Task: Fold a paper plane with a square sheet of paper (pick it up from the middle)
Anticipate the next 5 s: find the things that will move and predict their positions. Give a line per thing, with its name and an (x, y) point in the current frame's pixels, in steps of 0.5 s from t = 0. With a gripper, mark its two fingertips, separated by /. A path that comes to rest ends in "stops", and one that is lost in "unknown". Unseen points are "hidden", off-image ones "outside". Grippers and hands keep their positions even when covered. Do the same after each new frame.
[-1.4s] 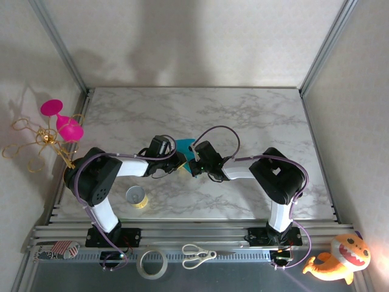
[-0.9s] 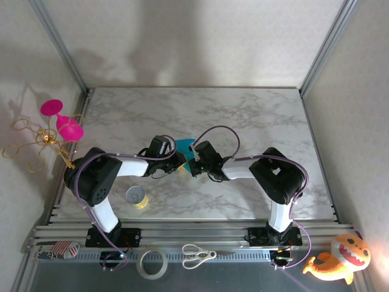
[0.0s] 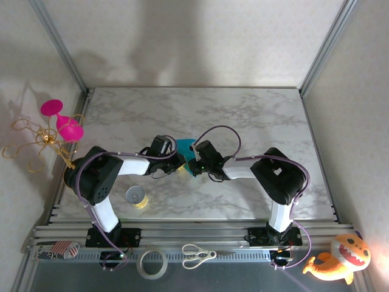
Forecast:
robot's left gripper: (183, 164)/(185, 162) (183, 164)/(184, 163) (183, 164)/(184, 163) (183, 164)/(184, 163) (183, 164)/(184, 163) (186, 157)/(188, 155) (184, 161)/(186, 160) (179, 159)/(181, 158) (177, 148)/(179, 147) (183, 161)/(184, 160) (183, 161)/(184, 160)
robot's right gripper: (191, 165)/(192, 164) (192, 158)/(194, 157) (187, 170)/(187, 170) (188, 173)/(189, 172) (189, 173)/(189, 173) (189, 173)/(189, 173) (189, 173)/(189, 173) (189, 173)/(190, 173) (189, 174)/(189, 174) (189, 173)/(189, 173) (187, 170)/(188, 170)

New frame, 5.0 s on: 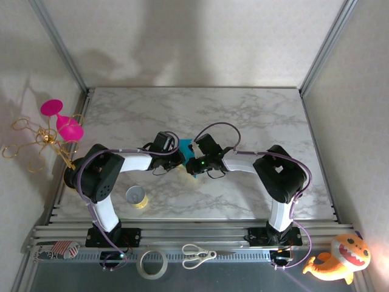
robot's left gripper: (183, 161)/(184, 160) (183, 161)/(184, 160) (183, 161)/(183, 160) (183, 160)/(184, 160) (185, 158)/(186, 157) (185, 163)/(186, 163) (168, 149)/(170, 149) (185, 158)/(186, 158) (184, 160)/(185, 160) (185, 156)/(187, 155) (167, 149)/(173, 145)
robot's right gripper: (187, 170)/(188, 170) (187, 171)/(187, 171) (196, 179)/(196, 179) (188, 167)/(188, 167) (190, 171)/(190, 171) (190, 171)/(190, 171) (190, 171)/(190, 170) (190, 170)/(190, 170) (195, 178)/(196, 178) (202, 158)/(207, 158) (193, 154)/(196, 154)

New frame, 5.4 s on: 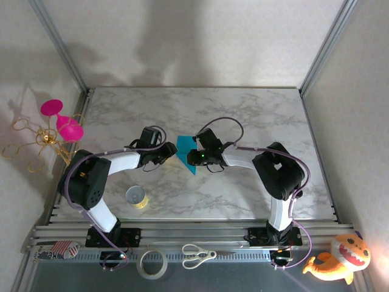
robot's left gripper: (170, 155)/(175, 151) (175, 157)/(179, 153) (178, 156)/(181, 154) (180, 153)/(183, 151) (177, 154)/(180, 151) (176, 153)/(180, 151) (177, 152)/(180, 150) (178, 151)/(181, 150) (176, 153)/(179, 151) (174, 150)/(178, 148) (173, 153)/(177, 149)
robot's right gripper: (189, 161)/(192, 161) (191, 162)/(194, 162) (191, 162)/(194, 162) (191, 162)/(194, 162) (191, 162)/(194, 162) (191, 162)/(194, 162) (192, 162)/(194, 162) (191, 162)/(193, 162) (192, 162)/(193, 162) (193, 159)/(195, 160) (193, 153)/(195, 154)

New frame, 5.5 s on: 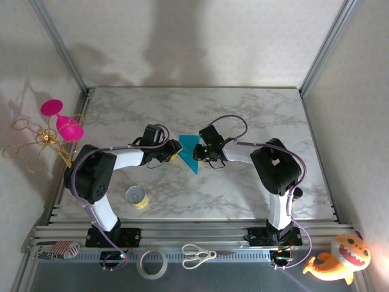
teal folded paper: (190, 151) (190, 151) (190, 151) (188, 151) (186, 150) (184, 149) (182, 149) (180, 151) (178, 153) stops
robot's left gripper: (177, 153)/(181, 149) (178, 153)/(183, 149) (178, 153)/(181, 150) (182, 151)/(185, 148) (183, 151)/(183, 150) (183, 147)/(183, 147) (182, 149)/(183, 149) (173, 148)/(177, 142) (168, 154)/(169, 151) (174, 156)/(176, 153) (174, 158)/(176, 155)
robot's right gripper: (195, 156)/(198, 157) (195, 156)/(198, 156) (195, 156)/(198, 156) (196, 156)/(198, 156) (194, 149)/(201, 149) (191, 153)/(201, 147) (190, 163)/(194, 158) (192, 160)/(193, 159) (192, 161)/(192, 160) (190, 164)/(191, 162) (190, 164)/(192, 163)

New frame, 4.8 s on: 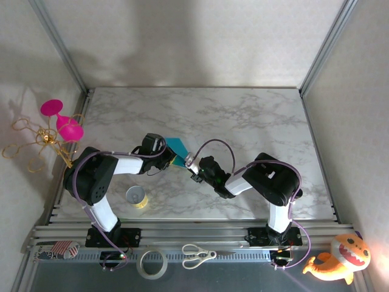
robot's left gripper: (174, 158)/(176, 155) (172, 158)/(175, 156) (169, 157)/(171, 154) (171, 158)/(173, 155) (171, 159)/(173, 156) (172, 158)/(175, 155) (176, 156)/(178, 154) (179, 153)/(180, 151) stops
robot's right gripper: (190, 165)/(192, 162) (190, 165)/(190, 164) (189, 167)/(189, 167) stops

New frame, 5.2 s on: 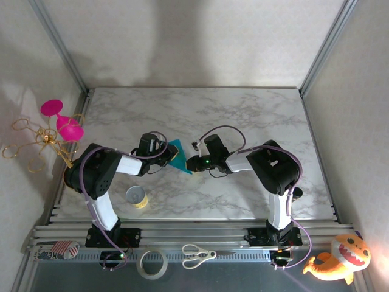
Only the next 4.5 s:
robot's right gripper: (186, 167)/(187, 167) (186, 167)/(187, 167) (186, 167)/(187, 167) (186, 167)/(187, 167) (185, 167)/(187, 167) (187, 169)/(189, 169) (188, 171)/(190, 171) (188, 160)/(191, 159) (182, 163)/(184, 163) (183, 166)/(185, 166)

